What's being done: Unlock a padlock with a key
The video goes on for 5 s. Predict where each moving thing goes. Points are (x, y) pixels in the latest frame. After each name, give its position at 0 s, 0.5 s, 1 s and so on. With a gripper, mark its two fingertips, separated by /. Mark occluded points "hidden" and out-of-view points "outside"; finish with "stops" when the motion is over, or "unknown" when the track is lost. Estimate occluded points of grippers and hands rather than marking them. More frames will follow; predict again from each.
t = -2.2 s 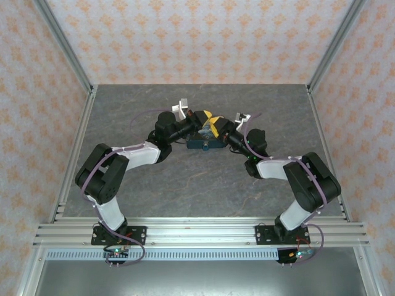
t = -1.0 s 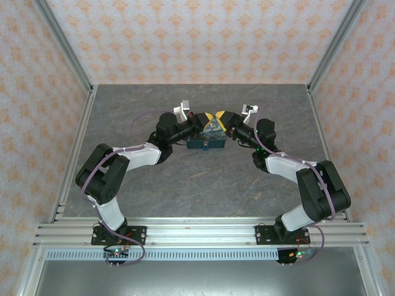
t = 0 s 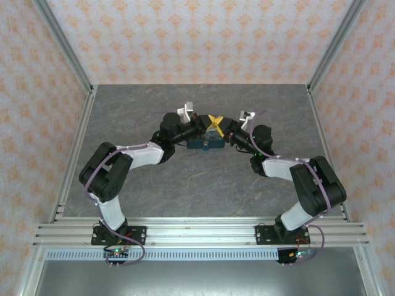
robot's left gripper: (218, 120)/(218, 120) (218, 119)/(218, 119) (218, 119)/(218, 119) (218, 119)/(218, 119) (219, 119)/(219, 119) (219, 120)/(219, 120) (220, 119)/(220, 119) (219, 119)/(219, 119) (219, 121)/(219, 121) (217, 123)/(219, 120) (190, 129)/(203, 120)
robot's right gripper: (213, 123)/(214, 125) (212, 128)/(213, 129) (212, 126)/(213, 128) (214, 127)/(216, 128) (215, 126)/(217, 127) (213, 125)/(214, 126) (213, 125)/(214, 126) (214, 125)/(214, 125) (215, 127)/(215, 127) (216, 127)/(216, 127) (223, 125)/(223, 125)

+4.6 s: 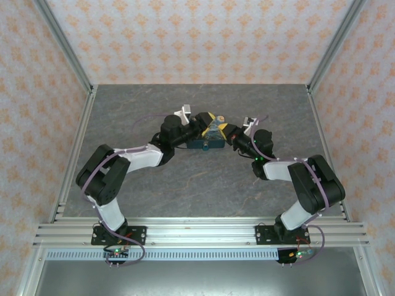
robot's left gripper: (213, 124)/(217, 118) (188, 134)/(203, 126) (184, 156)/(204, 154) (189, 155)/(207, 155) (190, 156)/(207, 156) (198, 155)/(214, 156) (203, 162)/(217, 163) (204, 157)/(217, 159) (209, 154)/(221, 157) (211, 153)/(221, 154) (214, 153)/(223, 153)
robot's right gripper: (218, 128)/(218, 128) (223, 120)/(223, 120) (213, 102)/(213, 102) (197, 104)/(197, 104) (192, 116)/(192, 116) (199, 114)/(199, 114) (209, 118)/(209, 118) stops

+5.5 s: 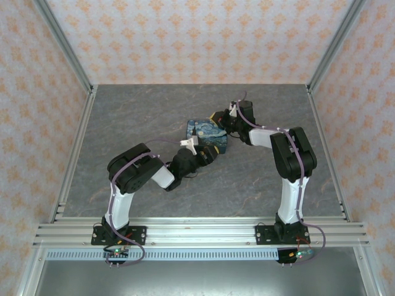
robot's left gripper: (214, 153)/(221, 151) (216, 154)/(222, 151) (212, 154)/(217, 151) (212, 155)/(217, 152) (212, 155)/(216, 153) (213, 155)/(215, 154) (214, 154)/(214, 154) (209, 156)/(210, 156) (213, 158)/(214, 157) (216, 152)/(217, 151) (218, 152)/(219, 151)
robot's right gripper: (209, 118)/(209, 118) (209, 118)/(209, 118) (209, 118)/(209, 118) (209, 118)/(209, 118) (209, 118)/(209, 118) (209, 118)/(209, 118) (209, 117)/(209, 117) (222, 128)/(222, 128) (223, 158)/(223, 158) stops

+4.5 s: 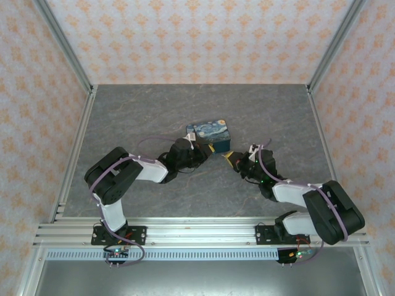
robot's left gripper: (216, 152)/(217, 151) (218, 152)/(218, 151) (219, 153)/(219, 153) (219, 153)/(219, 153) (219, 153)/(219, 152) (219, 154)/(219, 153) (219, 154)/(219, 153) (220, 151)/(220, 150) (219, 148)/(220, 147) stops
robot's right gripper: (225, 156)/(225, 156) (223, 157)/(223, 157) (222, 161)/(222, 161) (222, 159)/(222, 159) (220, 155)/(220, 155) (220, 155)/(220, 155) (220, 155)/(220, 155) (220, 152)/(220, 152) (220, 148)/(220, 148) (218, 144)/(218, 144) (217, 142)/(217, 142)

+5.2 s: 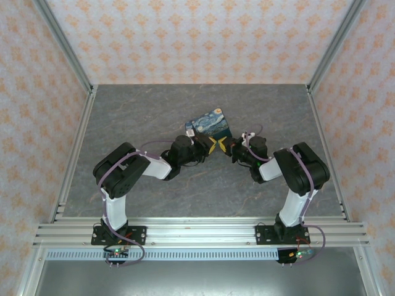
blue Starry Night tin box: (209, 130) (208, 132) (209, 138) (211, 139) (213, 140) stops
small padlock with key: (217, 146) (217, 148) (216, 153) (216, 155) (216, 155) hidden hidden hidden hidden (217, 155) (217, 155)
robot's left gripper: (219, 145)/(220, 144) (220, 149)/(220, 149) (216, 155)/(216, 155) stops
robot's right gripper: (217, 142)/(217, 142) (216, 142)/(220, 150) (223, 150)/(232, 154) (215, 169)/(225, 164) (215, 170)/(222, 164) (212, 162)/(219, 156) (215, 159)/(218, 157) (216, 158)/(217, 158) stops

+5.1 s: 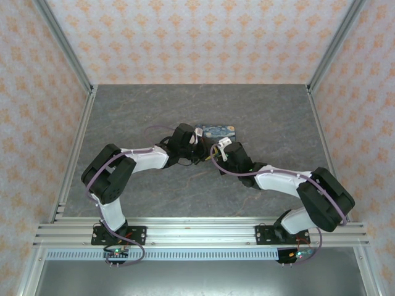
blue Starry Night tin box: (215, 141) (215, 141) (214, 141) (213, 142) (211, 141) (209, 138) (207, 135) stops
robot's left gripper: (218, 154)/(219, 153) (219, 153)/(219, 153) (215, 157)/(216, 157) (210, 164)/(217, 159) (198, 159)/(214, 151) (189, 152)/(206, 144) (184, 148)/(202, 141) stops
robot's right gripper: (218, 157)/(218, 156) (218, 157)/(218, 157) (220, 155)/(228, 152) (221, 157)/(229, 157) (218, 160)/(226, 161) (211, 138)/(218, 139) (213, 152)/(221, 151) (210, 156)/(217, 154) (209, 155)/(214, 153) (207, 156)/(211, 155) (211, 157)/(213, 157)

